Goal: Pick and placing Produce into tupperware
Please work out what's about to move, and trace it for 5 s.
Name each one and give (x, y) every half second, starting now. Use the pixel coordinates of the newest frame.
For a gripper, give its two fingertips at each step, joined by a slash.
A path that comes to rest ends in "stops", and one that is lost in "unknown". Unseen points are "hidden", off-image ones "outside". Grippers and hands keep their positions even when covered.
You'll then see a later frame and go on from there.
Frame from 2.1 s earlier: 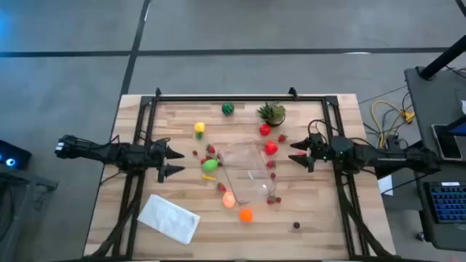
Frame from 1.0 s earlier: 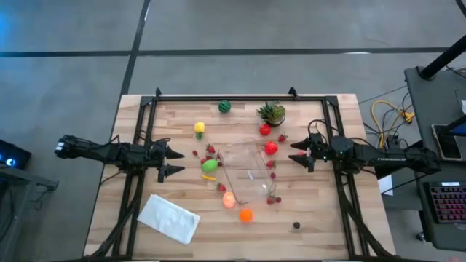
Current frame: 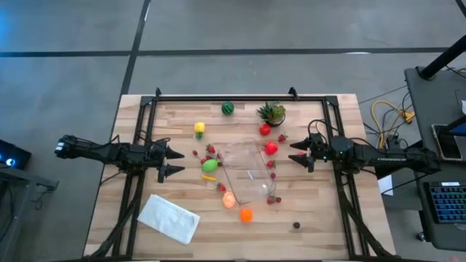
robot's right gripper: (288, 156)/(290, 146) (288, 156)/(290, 146) (288, 156)/(290, 146) (288, 156)/(290, 146) (289, 147)/(289, 142) (302, 159)/(293, 148) (284, 130)/(295, 122) (302, 144)/(317, 139) (299, 146)/(314, 141) (297, 153)/(311, 148) (296, 158)/(310, 154)

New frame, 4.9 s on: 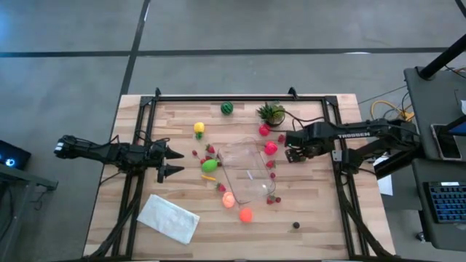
large red strawberry: hidden hidden hidden hidden hidden hidden hidden hidden (244, 176) (239, 181) (236, 184)
robot's left gripper: (184, 158)/(185, 169) (184, 158)/(185, 169) (184, 158)/(185, 169) (184, 158)/(185, 169) (184, 158)/(185, 169) (184, 158)/(185, 169) (184, 158)/(185, 169) (184, 158)/(185, 169) (184, 158)/(185, 169) (184, 158)/(185, 169) (182, 140)/(180, 148)
robot's right gripper: (297, 159)/(311, 155) (294, 159)/(308, 156) (296, 158)/(310, 156) (293, 158)/(306, 155) (295, 159)/(305, 157) (296, 159)/(304, 157) (276, 154)/(282, 151) (254, 172)/(258, 165) (243, 172)/(248, 163) (233, 154)/(243, 144) (233, 151)/(243, 142)

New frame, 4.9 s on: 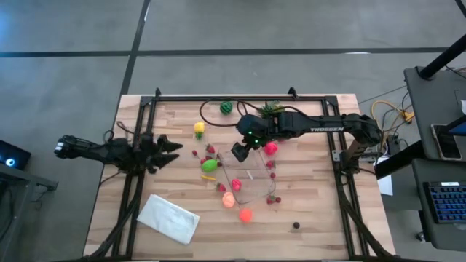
yellow toy pineapple: (199, 130) (199, 130) (199, 130) (199, 130) (199, 130) (199, 130) (199, 130) (199, 130) (205, 133) (212, 137) (220, 141)
robot's left gripper: (184, 146)/(182, 155) (176, 128)/(174, 133) (165, 115)/(167, 117) (166, 109)/(178, 114) (179, 117)/(189, 123) (192, 119)/(201, 121) (193, 123)/(202, 125) (194, 127)/(204, 129) (195, 127)/(204, 129) (202, 125)/(208, 127) (223, 132)/(224, 137)
robot's right gripper: (233, 151)/(243, 142) (233, 147)/(242, 137) (234, 143)/(243, 133) (237, 129)/(247, 120) (239, 126)/(249, 118) (246, 128)/(257, 120) (257, 119)/(270, 111) (259, 118)/(271, 110) (259, 119)/(271, 110) (260, 119)/(273, 111) (270, 100)/(285, 95)

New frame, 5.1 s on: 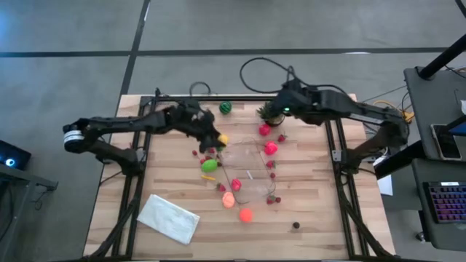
yellow toy pineapple: (221, 142) (229, 150) (236, 158) (243, 167) stops
small red strawberry: (282, 138) (282, 138) (282, 138) (282, 138) (282, 138) (282, 138) (282, 138) hidden hidden hidden (248, 154)
robot's left gripper: (225, 140)/(226, 146) (236, 148)/(238, 153) (237, 149)/(244, 153) (223, 123)/(233, 127) (219, 122)/(230, 128) (212, 121)/(223, 128) stops
robot's right gripper: (273, 99)/(288, 93) (281, 122)/(295, 116) (288, 132)/(303, 126) (286, 125)/(299, 117) (283, 131)/(295, 125) (279, 136)/(292, 133) (278, 140)/(289, 137) (280, 140)/(287, 138) (281, 138)/(286, 137) (276, 141)/(281, 139) (255, 151)/(258, 149)

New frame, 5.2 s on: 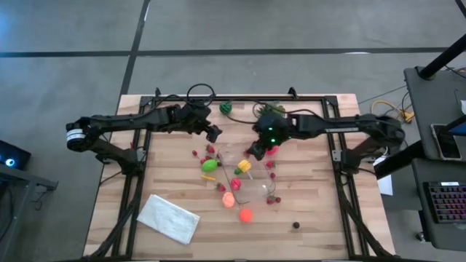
yellow toy pineapple: (243, 167) (244, 167) (244, 167) (244, 167) (244, 167) (244, 167) (244, 167) (244, 167) (244, 167) (245, 169) (252, 178)
small red strawberry: (248, 154) (231, 163) (228, 165) (228, 165) (228, 165) (228, 165) (228, 165) (228, 165) (228, 165) hidden hidden
green toy watermelon: (225, 107) (225, 107) (225, 107) (225, 107) (225, 107) (223, 107) (222, 106) (228, 109) (239, 129) (241, 158) (245, 159)
robot's left gripper: (210, 123)/(221, 131) (211, 128)/(221, 135) (207, 104)/(219, 105) (218, 103)/(229, 103) (218, 107)/(229, 107) (218, 107)/(229, 107) (216, 107)/(228, 107) (224, 110)/(233, 111) (243, 126)/(245, 138) (237, 151)/(245, 162) (236, 151)/(244, 161)
robot's right gripper: (247, 153)/(251, 148) (244, 135)/(252, 125) (263, 118)/(275, 110) (270, 116)/(283, 109) (270, 115)/(283, 109) (270, 116)/(283, 110) (271, 119)/(284, 113) (271, 119)/(285, 112) (277, 115)/(290, 107) (284, 122)/(296, 113) (290, 147)/(302, 136)

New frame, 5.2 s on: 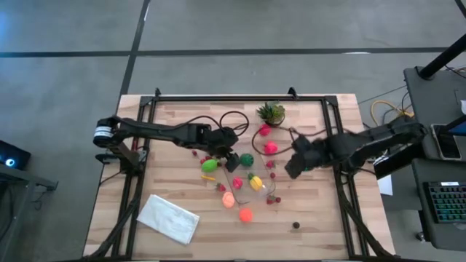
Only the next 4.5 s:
robot's left gripper: (232, 151)/(238, 160) (224, 155)/(229, 165) (219, 152)/(223, 162) (214, 152)/(217, 163) (214, 151)/(217, 162) (214, 151)/(217, 162) (214, 150)/(217, 161) (206, 142)/(210, 153) (185, 135)/(193, 143) (182, 144)/(188, 154)
robot's right gripper: (288, 165)/(299, 156) (293, 204)/(304, 199) (290, 226)/(303, 226) (292, 227)/(302, 227) (293, 224)/(303, 224) (292, 226)/(299, 225) (290, 225)/(295, 225) (278, 188)/(283, 187) (257, 170)/(265, 167) (252, 154)/(263, 148)

